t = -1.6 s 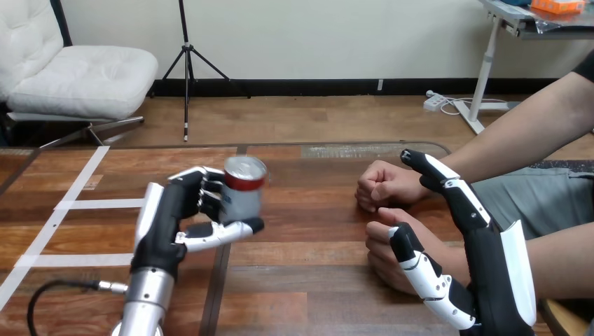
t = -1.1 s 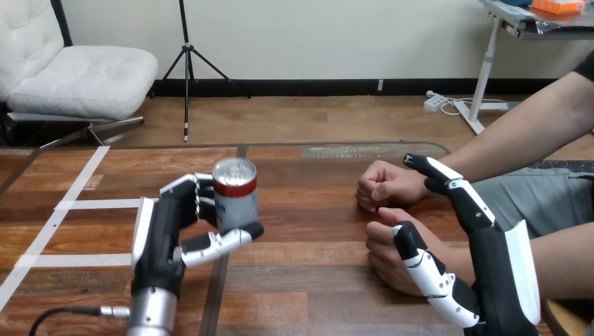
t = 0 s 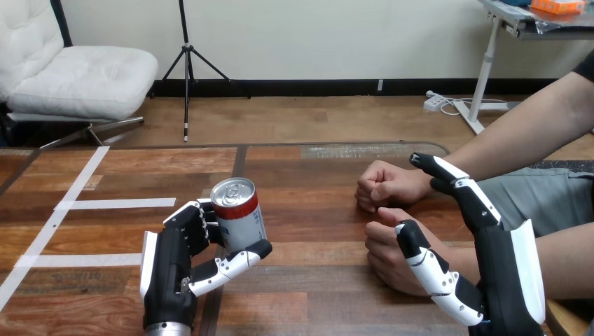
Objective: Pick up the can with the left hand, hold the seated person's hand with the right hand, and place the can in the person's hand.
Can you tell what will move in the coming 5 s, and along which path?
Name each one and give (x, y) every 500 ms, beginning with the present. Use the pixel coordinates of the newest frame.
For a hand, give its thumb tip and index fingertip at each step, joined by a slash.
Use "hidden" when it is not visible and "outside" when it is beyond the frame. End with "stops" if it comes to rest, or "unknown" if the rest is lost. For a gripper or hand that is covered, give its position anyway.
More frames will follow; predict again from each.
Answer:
silver can with red band: (239, 217) (236, 215) (239, 219) (242, 224) (246, 229) (239, 229) (239, 229) (239, 229) (237, 228) (234, 227) (228, 226)
left robot hand: (270, 246)/(223, 204) (271, 243)/(220, 202) (275, 247)/(221, 204) (278, 253)/(224, 208) (280, 260)/(227, 213) (276, 260)/(222, 214) (275, 259)/(221, 214) (277, 259)/(222, 214) (275, 258)/(219, 213) (272, 257)/(216, 212) (267, 256)/(209, 211)
right robot hand: (404, 224)/(410, 159) (400, 224)/(409, 159) (398, 225)/(411, 157) (389, 230)/(409, 153) (379, 237)/(406, 149) (381, 257)/(407, 154) (391, 278)/(408, 172) (405, 291)/(412, 187) (423, 303)/(424, 203) (439, 314)/(435, 218) (446, 324)/(443, 232)

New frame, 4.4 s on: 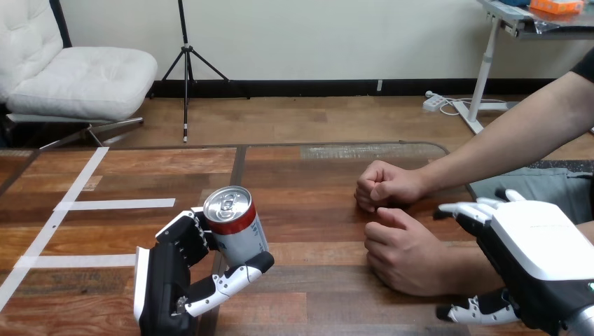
silver can with red band: (236, 227) (228, 226) (226, 228) (224, 230) (222, 231) (218, 230) (219, 230) (222, 229) (218, 229) stops
left robot hand: (273, 257)/(217, 213) (267, 255)/(210, 211) (265, 257)/(207, 212) (263, 259)/(205, 214) (260, 261)/(202, 215) (257, 260)/(199, 214) (258, 259)/(200, 214) (260, 259)/(202, 213) (257, 258)/(199, 213) stops
right robot hand: (437, 312)/(433, 215) (445, 323)/(441, 231) (454, 326)/(450, 237) (462, 330)/(459, 242) (469, 332)/(465, 246) (463, 331)/(457, 242) (458, 318)/(451, 224) (453, 303)/(446, 201) (451, 301)/(443, 203) (456, 302)/(443, 210) (465, 304)/(450, 218)

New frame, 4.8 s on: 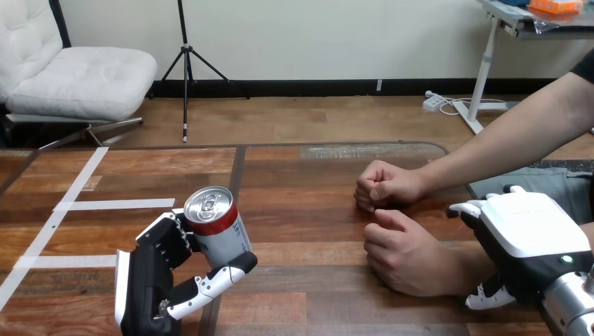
silver can with red band: (217, 228) (217, 228) (216, 228) (215, 227) (215, 227) (214, 227) (213, 227) (210, 227) (205, 227) stops
left robot hand: (255, 257)/(198, 213) (255, 257)/(197, 212) (255, 256)/(196, 212) (254, 256)/(196, 212) (254, 256)/(195, 212) (253, 256)/(195, 212) (252, 256)/(194, 212) (250, 256)/(190, 212) (245, 256)/(186, 213) stops
right robot hand: (462, 302)/(446, 213) (469, 308)/(456, 224) (477, 314)/(466, 235) (482, 319)/(473, 244) (480, 315)/(469, 244) (477, 311)/(465, 243) (472, 307)/(459, 240) (467, 302)/(454, 238) (462, 296)/(449, 234) stops

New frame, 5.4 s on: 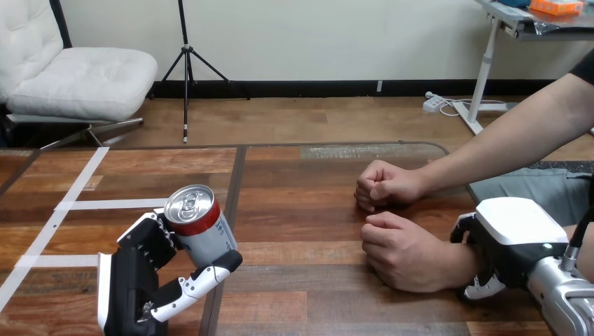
right robot hand: (461, 294)/(454, 241) (461, 296)/(457, 247) (462, 299)/(458, 248) (462, 301)/(459, 249) (461, 299)/(460, 250) (460, 297)/(460, 249) (461, 296)/(460, 248) (462, 296)/(459, 247) (461, 294)/(457, 244) (454, 288)/(451, 234) (449, 280)/(445, 225)
human hand on the left: (366, 218)/(367, 236) (367, 219)/(367, 237) (369, 221)/(368, 237) (371, 222)/(368, 237) (370, 221)/(368, 236) (368, 221)/(367, 235) (366, 220)/(358, 232) (364, 218)/(349, 230) (359, 216)/(338, 229) (344, 212)/(316, 233) (335, 206)/(304, 235)

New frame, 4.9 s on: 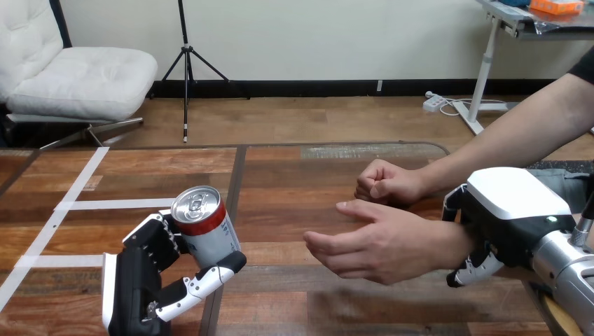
silver can with red band: (205, 228) (203, 228) (205, 228) (205, 227) (205, 227) (206, 226) (213, 226) (226, 221) (239, 218) (258, 216) (281, 213)
left robot hand: (246, 257)/(186, 213) (244, 256)/(184, 213) (245, 256)/(185, 213) (245, 256)/(186, 212) (245, 256)/(186, 212) (246, 255)/(187, 211) (252, 256)/(194, 210) (265, 252)/(207, 204) (278, 252)/(221, 199) (295, 254)/(239, 195) (315, 255)/(259, 190)
right robot hand: (449, 280)/(445, 226) (447, 278)/(444, 224) (445, 277)/(441, 222) (440, 273)/(435, 216) (434, 268)/(427, 209) (426, 262)/(418, 202) (413, 256)/(400, 195) (406, 251)/(391, 190) (402, 248)/(386, 188) stops
human hand on the left: (336, 206)/(304, 235) (333, 206)/(302, 236) (329, 207)/(298, 241) (323, 203)/(291, 242) (317, 197)/(283, 242) (309, 193)/(274, 243) (295, 189)/(261, 252) (285, 185)/(257, 249) (279, 185)/(253, 249) (280, 186)/(258, 248) (283, 187)/(269, 245)

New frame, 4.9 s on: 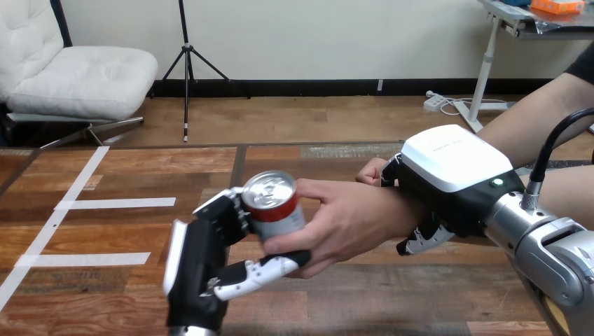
silver can with red band: (276, 214) (301, 209) (314, 212) (320, 215) (322, 216) (326, 212) (331, 200) (334, 189) (337, 188) (341, 186) (345, 185)
left robot hand: (310, 255)/(254, 192) (334, 255)/(278, 183) (346, 259)/(291, 185) (352, 262)/(297, 186) (354, 263)/(300, 187) (356, 260)/(304, 186) (362, 260)/(311, 180) (372, 264)/(319, 172) (377, 264)/(322, 168) (380, 267)/(322, 164) (384, 270)/(321, 160)
right robot hand: (398, 249)/(384, 190) (398, 247)/(384, 190) (399, 246)/(385, 192) (399, 246)/(386, 193) (400, 246)/(386, 193) (402, 248)/(387, 193) (405, 250)/(388, 190) (410, 252)/(385, 185) (415, 255)/(383, 181) (420, 258)/(384, 178) (424, 261)/(384, 175)
human hand on the left: (281, 187)/(265, 246) (291, 188)/(285, 240) (300, 190)/(297, 240) (305, 192)/(303, 242) (307, 193)/(306, 244) (312, 193)/(308, 239) (320, 189)/(308, 223) (326, 183)/(307, 205) (330, 181)/(311, 202) (335, 181)/(316, 200) (340, 181)/(320, 198)

